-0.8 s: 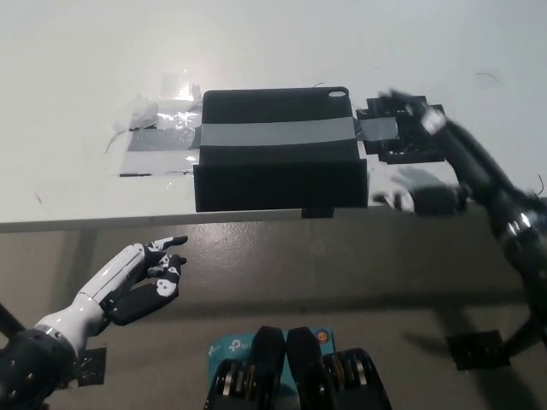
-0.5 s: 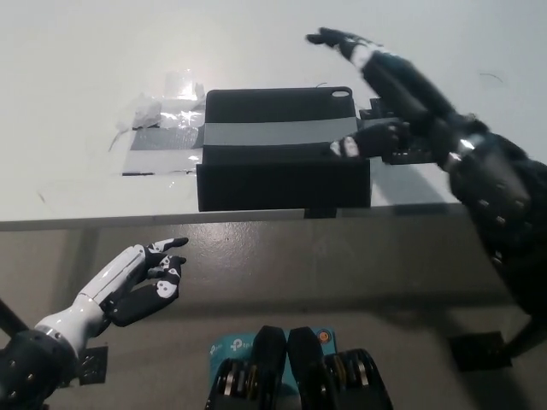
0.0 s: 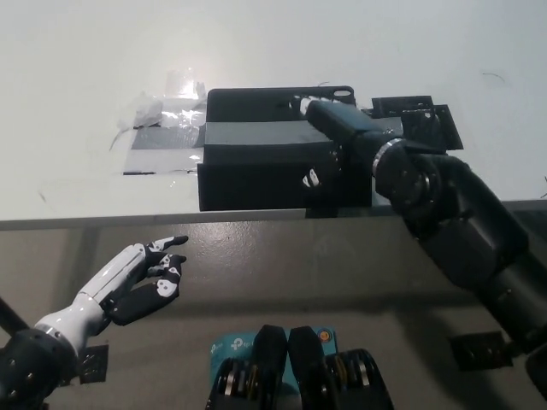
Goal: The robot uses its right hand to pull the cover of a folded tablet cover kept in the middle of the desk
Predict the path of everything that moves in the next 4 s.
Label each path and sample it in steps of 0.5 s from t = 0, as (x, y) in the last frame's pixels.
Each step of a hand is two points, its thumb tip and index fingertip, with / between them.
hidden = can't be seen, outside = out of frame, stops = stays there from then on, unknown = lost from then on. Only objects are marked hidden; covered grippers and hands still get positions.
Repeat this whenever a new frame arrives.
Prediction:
black tablet cover: (284, 150) (283, 151) (282, 157) (283, 166) (283, 169) (283, 173) stops
left robot hand: (185, 258)/(188, 238) (187, 255)/(190, 236) (188, 251)/(190, 231) (187, 243)/(189, 223) (187, 239)/(190, 219) (186, 244)/(189, 224) (184, 255)/(187, 234) stops
right robot hand: (301, 186)/(290, 105) (302, 216)/(285, 145) (302, 239)/(287, 176) (306, 268)/(301, 213) (317, 308)/(312, 259) (368, 293)/(374, 228) (434, 256)/(461, 170) (428, 267)/(454, 184) (424, 270)/(447, 186)

